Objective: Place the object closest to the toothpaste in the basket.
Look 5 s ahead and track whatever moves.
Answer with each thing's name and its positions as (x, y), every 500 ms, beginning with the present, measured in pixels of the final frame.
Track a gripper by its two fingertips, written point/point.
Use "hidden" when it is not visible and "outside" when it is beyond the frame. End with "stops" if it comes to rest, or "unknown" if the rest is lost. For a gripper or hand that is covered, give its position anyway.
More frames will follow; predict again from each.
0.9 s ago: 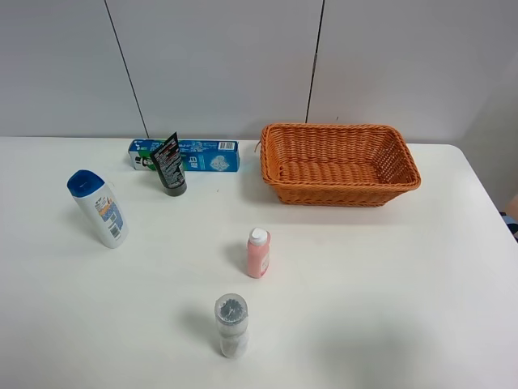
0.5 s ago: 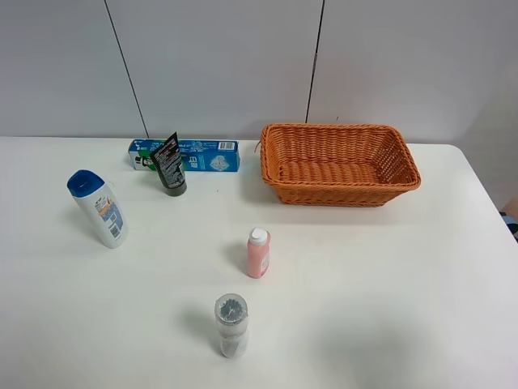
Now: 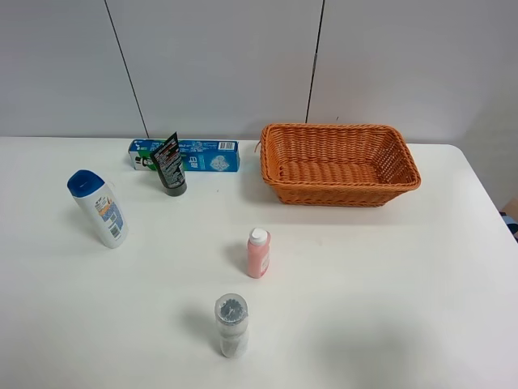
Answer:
black tube: (170, 165) (170, 165) (170, 165) (170, 165) (170, 165) (170, 165) (169, 165) (194, 116) (278, 95) (319, 149) (346, 166)
black robot gripper: outside outside outside outside (164, 166)/(186, 156) (165, 172)/(187, 160) (177, 167)/(188, 158) (209, 117)/(214, 108) (294, 102)/(300, 91) (338, 161)/(344, 151) (336, 166)/(345, 151)

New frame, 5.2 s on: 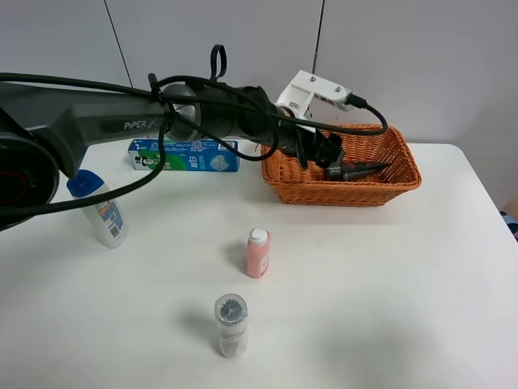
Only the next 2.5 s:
black robot gripper: (336, 167)/(346, 151) (312, 84)/(323, 66) outside outside outside outside

